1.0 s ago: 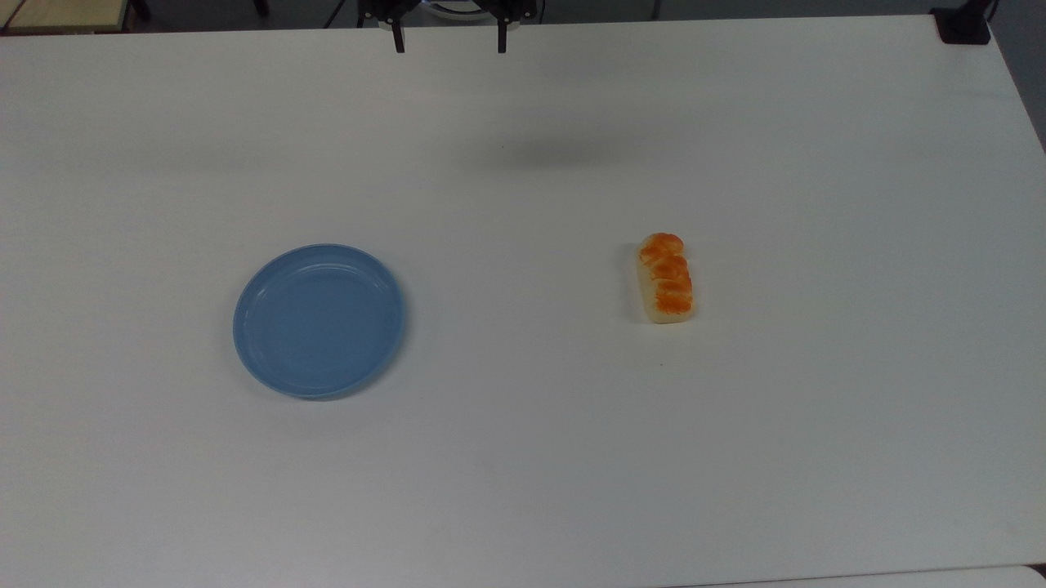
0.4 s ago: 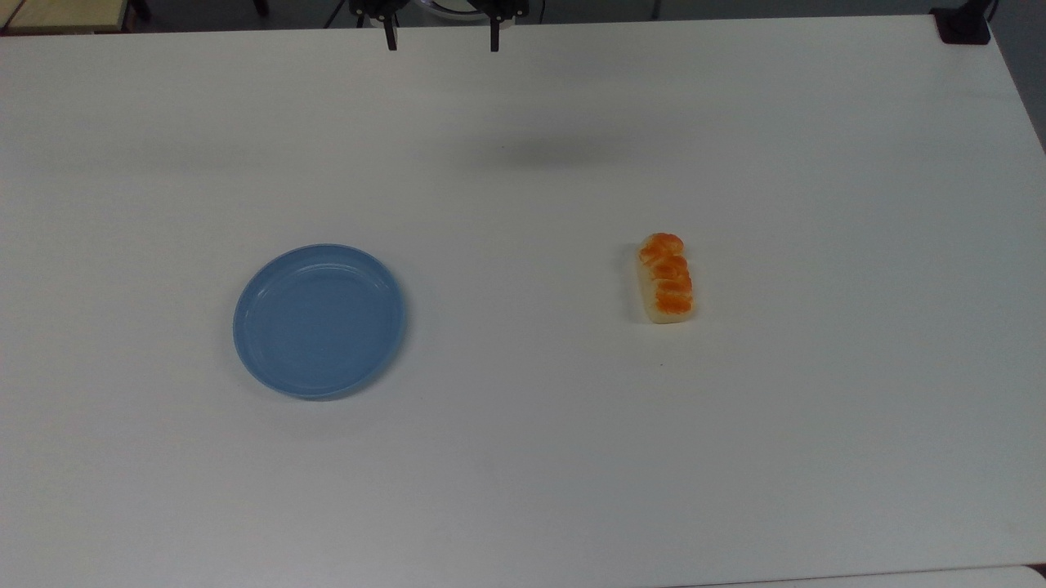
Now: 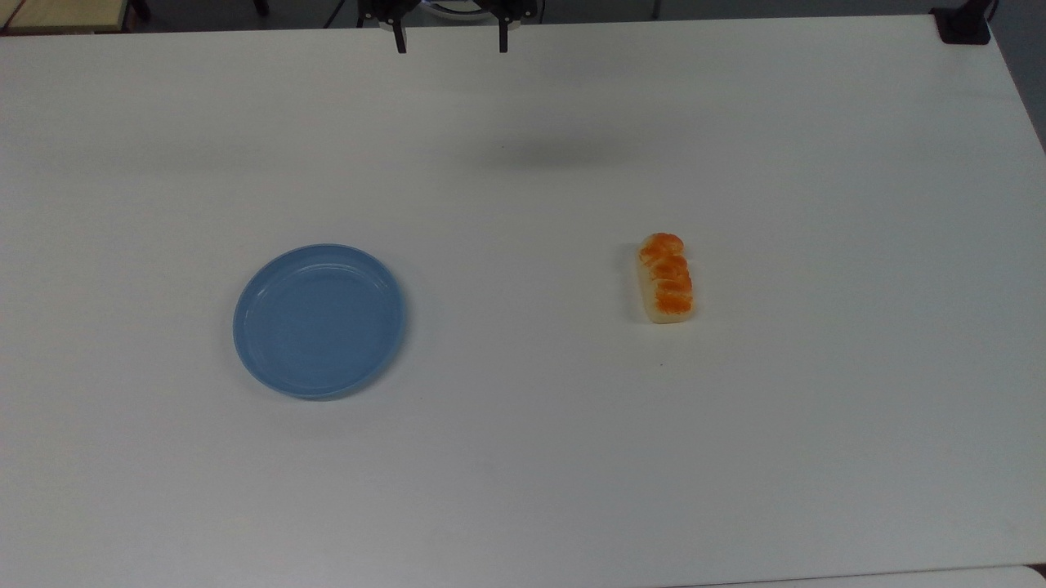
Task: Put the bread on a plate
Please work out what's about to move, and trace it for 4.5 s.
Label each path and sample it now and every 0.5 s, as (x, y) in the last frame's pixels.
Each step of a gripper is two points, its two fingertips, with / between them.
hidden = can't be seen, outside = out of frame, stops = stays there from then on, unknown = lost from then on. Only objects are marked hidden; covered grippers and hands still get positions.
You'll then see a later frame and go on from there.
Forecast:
golden bread roll: (665, 278) (665, 278) (665, 278) (665, 278) (668, 278) (614, 283) (444, 302) (319, 319) stops
gripper: (407, 46)/(498, 46) (501, 110)/(589, 105) (624, 198)/(700, 188) (636, 257)/(703, 250) (640, 284)/(696, 279) (616, 292)/(658, 288) (364, 302)/(410, 296) (294, 327)/(340, 323) (260, 307)/(339, 303) (374, 167)/(463, 169)

